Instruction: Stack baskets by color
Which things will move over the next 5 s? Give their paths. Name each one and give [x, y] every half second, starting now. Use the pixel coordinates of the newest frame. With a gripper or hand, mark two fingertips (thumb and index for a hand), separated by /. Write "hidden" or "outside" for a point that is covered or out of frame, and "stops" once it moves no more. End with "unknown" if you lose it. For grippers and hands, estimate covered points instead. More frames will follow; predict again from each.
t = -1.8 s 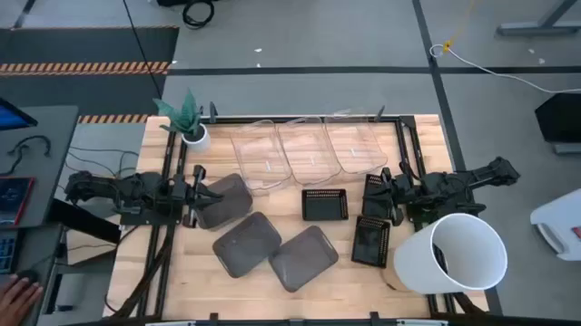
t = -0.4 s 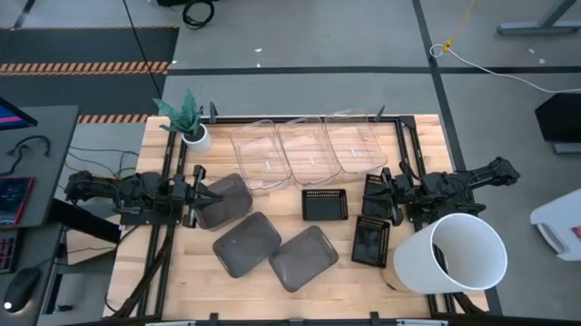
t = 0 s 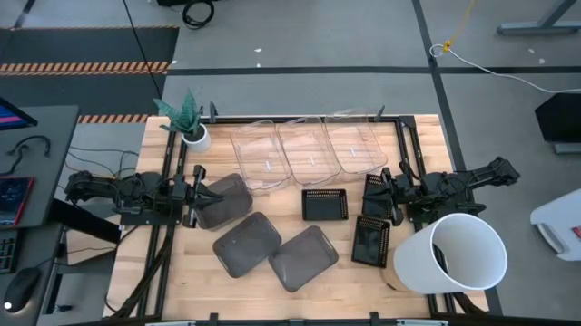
clear plastic basket: [356, 142] [356, 142] [356, 142] [356, 142] [356, 142] [356, 142] [356, 142] [356, 142] [358, 141] [367, 133] [352, 128]
robot's right gripper: [362, 197]/[362, 196] [362, 197]/[362, 196] [365, 190]/[365, 189] [369, 169]/[369, 168] [357, 169]/[357, 169] [354, 178]/[357, 171] [363, 177]/[363, 166] [362, 176]/[361, 167] [361, 174]/[361, 173] [370, 169]/[370, 169] [360, 155]/[360, 155]

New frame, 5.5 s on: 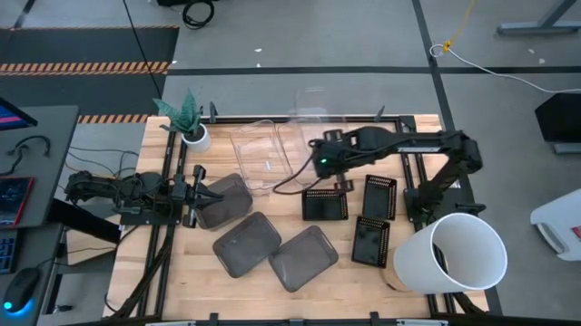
clear plastic basket: [320, 125] [307, 136] [314, 141] [321, 149] [324, 152] stops
clear plastic basket: [309, 150] [308, 150] [314, 152] [322, 154] stops
clear plastic basket: [261, 156] [261, 156] [261, 156] [261, 156] [261, 156] [261, 156] [261, 156] [261, 156] [263, 151] [265, 146] [267, 140]
robot's right gripper: [328, 166]/[328, 166] [317, 174]/[317, 174] [323, 178]/[323, 178] [328, 183]/[328, 182] [325, 184]/[324, 177] [304, 180]/[302, 168] [276, 186]/[274, 173] [262, 189]/[259, 177] [271, 192]/[268, 181] [273, 185]/[272, 184] [276, 174]/[276, 174]

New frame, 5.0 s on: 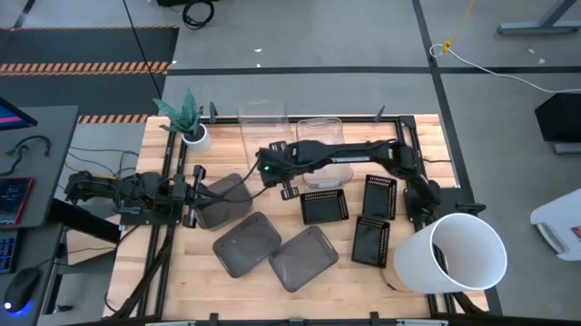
clear plastic basket: [324, 152] [324, 152] [324, 152] [325, 153] [326, 155] [327, 157] [327, 157] [327, 157] [327, 157] [327, 157] [309, 151]
clear plastic basket: [324, 154] [324, 154] [324, 154] [325, 155] [326, 157] [327, 158] [327, 158] [327, 158] [327, 158] [327, 158] [309, 153]
clear plastic basket: [267, 140] [291, 138] [314, 136] [329, 140] [329, 150] [327, 154] [327, 156] [327, 156] [327, 156] [327, 156] [309, 149]
robot's right gripper: [276, 174]/[276, 174] [301, 162]/[301, 162] [329, 168]/[329, 168] [335, 180]/[335, 180] [338, 185]/[338, 185] [337, 186]/[337, 184] [342, 189]/[340, 179] [356, 192]/[356, 180] [362, 194]/[364, 182] [361, 192]/[364, 180] [336, 191]/[338, 179]

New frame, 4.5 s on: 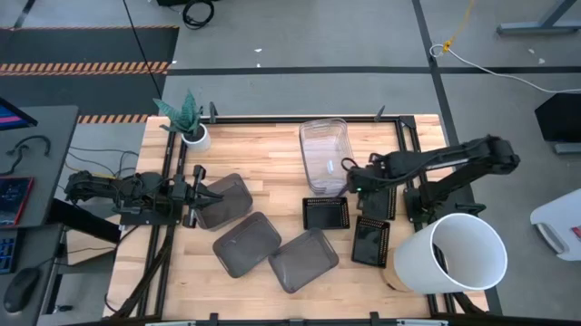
clear plastic basket: [327, 157] [309, 151] [301, 149] stops
clear plastic basket: [327, 158] [309, 153] [301, 150] stops
clear plastic basket: [327, 156] [309, 149] [301, 147] stops
small black basket: [326, 213] [326, 213] [326, 213] [326, 213] [335, 204] [350, 190] [371, 186] [371, 192] [362, 197] [344, 196] [342, 201]
small black basket: [379, 197] [379, 197] [379, 197] [379, 197] [379, 197] [379, 197] [391, 197] stops
passer-by's hand: outside outside outside outside outside outside outside outside outside [110, 21]/[107, 27] [225, 32]/[222, 38]
robot's right gripper: [361, 192]/[364, 180] [336, 191]/[338, 179] [338, 201]/[339, 190] [335, 204]/[336, 194] [341, 198]/[341, 197] [355, 172]/[355, 171] [370, 170]/[370, 170] [371, 171]/[371, 170] [370, 177]/[369, 177] [341, 179]/[340, 179] [338, 184]/[335, 183]

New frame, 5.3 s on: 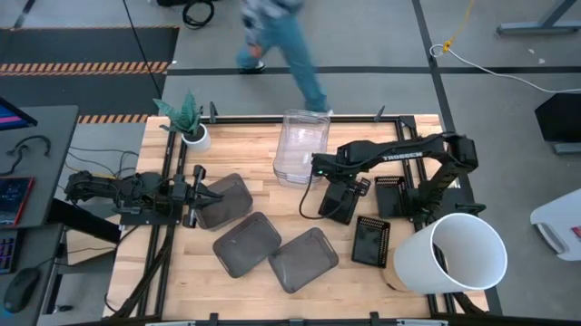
small black basket: [392, 197] [392, 197] [392, 197] [392, 197] [392, 197] [392, 197] [391, 197] [392, 197] [372, 191] [355, 189] [345, 190]
passer-by's hand: [261, 51]/[258, 57] [440, 88]/[437, 96] [485, 126]/[481, 134] outside outside [539, 62]/[533, 71] [456, 96]/[451, 103] [418, 102]/[418, 109] [277, 55]/[278, 62] [183, 36]/[185, 42] [67, 14]/[72, 19]
robot's right gripper: [338, 184]/[334, 182] [369, 176]/[366, 172] [387, 185]/[385, 179] [384, 182]/[383, 171] [391, 189]/[389, 179] [387, 189]/[386, 179] [379, 187]/[377, 177] [381, 180]/[381, 180] [365, 170]/[365, 170] [355, 168]/[355, 168] [345, 170]/[345, 170]

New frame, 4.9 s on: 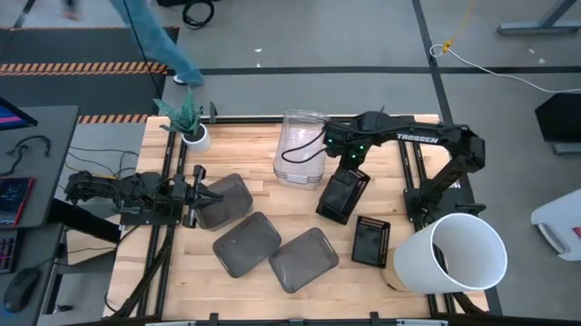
small black basket: [338, 200] [338, 200] [339, 201] [341, 202] [344, 197] [348, 180] stops
small black basket: [346, 190] [343, 191] [346, 196] [347, 198] [346, 197] [348, 181] stops
robot's right gripper: [346, 170]/[346, 170] [343, 169]/[343, 169] [347, 175]/[347, 175] [347, 180]/[347, 179] [349, 178]/[351, 174] [351, 158]/[353, 153] [356, 189]/[357, 184] [368, 211]/[369, 205] [368, 224]/[369, 213] [372, 226]/[373, 219] [373, 224]/[373, 224]

